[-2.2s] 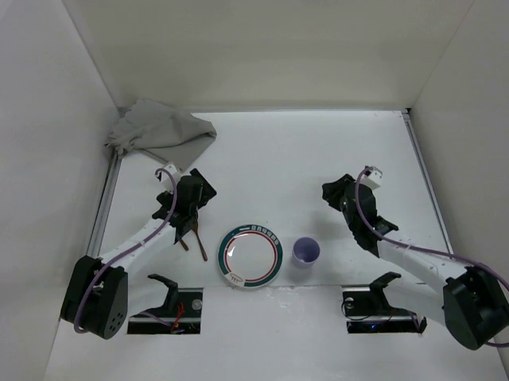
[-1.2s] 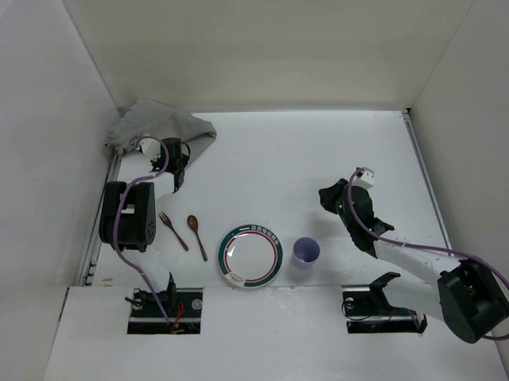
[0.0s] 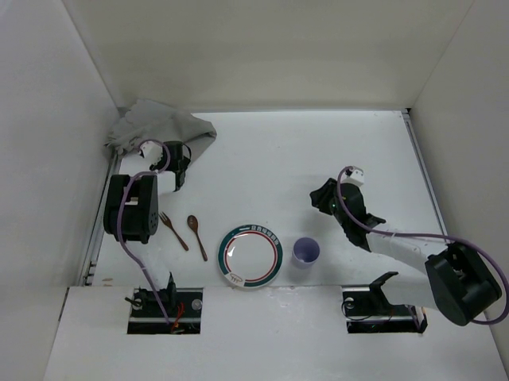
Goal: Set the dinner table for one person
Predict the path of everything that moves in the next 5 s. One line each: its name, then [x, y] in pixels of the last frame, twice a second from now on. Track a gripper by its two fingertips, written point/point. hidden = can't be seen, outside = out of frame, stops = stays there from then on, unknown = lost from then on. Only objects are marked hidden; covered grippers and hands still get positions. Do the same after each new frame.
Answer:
grey cloth placemat: [162, 132] [186, 143] [213, 156] [219, 159] [219, 159] [235, 160] [259, 162] [262, 162] [262, 163] [262, 162] [268, 165]
robot's left gripper: [175, 170]/[182, 161] [235, 167]/[237, 166] [218, 197]/[221, 196] [208, 203]/[218, 197] [211, 201]/[220, 195] [218, 198]/[221, 196] [220, 197]/[222, 196] [206, 199]/[218, 191] [212, 208]/[223, 199] [216, 201]/[219, 199] [210, 151]/[212, 150]
robot's right gripper: [312, 193]/[318, 195] [312, 191]/[319, 194] [303, 186]/[318, 191] [257, 154]/[275, 157] [242, 157]/[258, 159] [259, 155]/[259, 155] [337, 177]/[341, 181] [324, 175]/[339, 186] [317, 175]/[328, 187] [318, 177]/[318, 177] [334, 147]/[334, 147]

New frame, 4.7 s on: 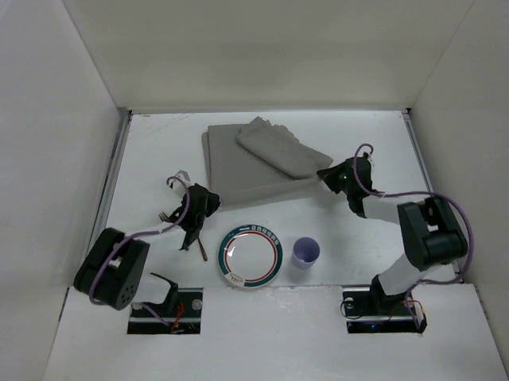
grey cloth placemat: [262, 162] [272, 168] [277, 132] [274, 146] [272, 162] stops
purple cup: [305, 252] [305, 252] [305, 252] [305, 252] [305, 252] [305, 252] [305, 252] [305, 252] [305, 253] [305, 227] [303, 146]
robot's left gripper: [214, 196]/[216, 194] [208, 138]/[210, 136] [206, 102]/[208, 100] [209, 154]/[213, 150] [197, 175]/[206, 166] [215, 195]/[226, 189] [206, 195]/[220, 187] [223, 193]/[233, 190] [220, 193]/[233, 189] [219, 192]/[232, 188] [209, 190]/[222, 185]
robot's right gripper: [320, 172]/[320, 172] [339, 139]/[339, 139] [327, 104]/[327, 104] [321, 160]/[322, 161] [328, 174]/[337, 182] [324, 192]/[327, 195] [327, 179]/[334, 185] [316, 215]/[319, 215] [315, 244]/[325, 242] [318, 238]/[318, 238] [313, 127]/[313, 127]

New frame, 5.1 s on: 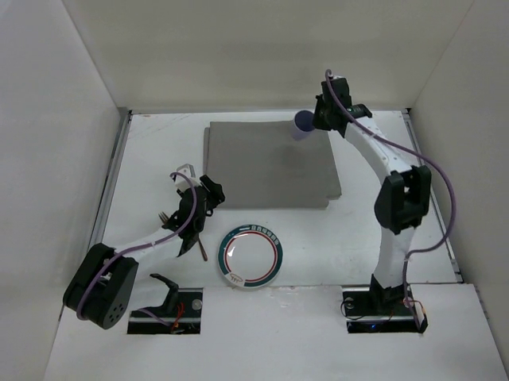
purple cup: [303, 125] [310, 130] stops
white plate with green rim: [250, 256] [250, 256] [250, 256] [250, 256] [250, 256] [250, 255] [249, 252] [250, 169] [262, 162] stops
robot's left gripper: [207, 190]/[220, 185] [207, 191]/[220, 185] [207, 191]/[220, 185] [208, 191]/[220, 185] [211, 191]/[224, 186] [212, 191]/[224, 186] [199, 188]/[211, 182] [184, 192]/[194, 183] [190, 194]/[201, 187] stops
robot's right gripper: [316, 124]/[316, 124] [323, 128]/[323, 128] [320, 130]/[328, 131] [328, 111]/[337, 113] [288, 229]/[299, 228] [273, 250]/[281, 251] [275, 243]/[275, 243] [278, 171]/[278, 171] [284, 168]/[284, 168] [283, 172]/[283, 172] [283, 169]/[291, 177]

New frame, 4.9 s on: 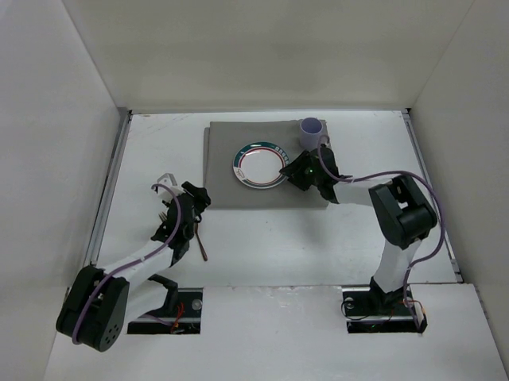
wooden spoon: [197, 237] [197, 237] [197, 237] [200, 236] [200, 235] [253, 198] [290, 175] [301, 173] stops
robot's left gripper: [193, 195]/[203, 188] [191, 213]/[200, 209] [192, 243]/[202, 239] [198, 240]/[205, 237] [197, 237]/[200, 236] [238, 195]/[241, 195] [301, 168]/[304, 168] [300, 174]/[303, 174] [298, 176]/[307, 174] [258, 165]/[270, 161] [170, 227]/[179, 219]
robot's right gripper: [281, 171]/[288, 178] [301, 177]/[302, 177] [301, 190]/[303, 191] [297, 191]/[300, 192] [300, 190]/[305, 191] [319, 181]/[330, 186] [329, 183]/[339, 190] [330, 182]/[340, 189] [329, 182]/[339, 189] [332, 186]/[334, 187] [323, 190]/[327, 192]

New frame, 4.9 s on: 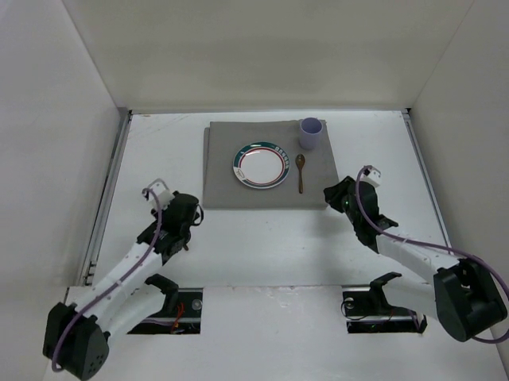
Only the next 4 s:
wooden fork: [173, 231] [173, 231] [175, 230] [207, 187] [223, 171] [226, 174] stops
robot's left gripper: [179, 215]/[188, 208] [171, 235]/[179, 228] [174, 231]/[177, 228] [203, 184]/[206, 182] [222, 170]/[226, 169] [224, 173]/[228, 173] [218, 176]/[232, 175] [183, 183]/[211, 172] [147, 228]/[165, 204]
robot's right gripper: [325, 189]/[329, 191] [318, 191]/[323, 193] [317, 188]/[323, 191] [316, 188]/[324, 192] [315, 189]/[323, 193] [314, 190]/[322, 194] [313, 190]/[322, 193] [326, 184]/[335, 189] [341, 186]/[350, 193]

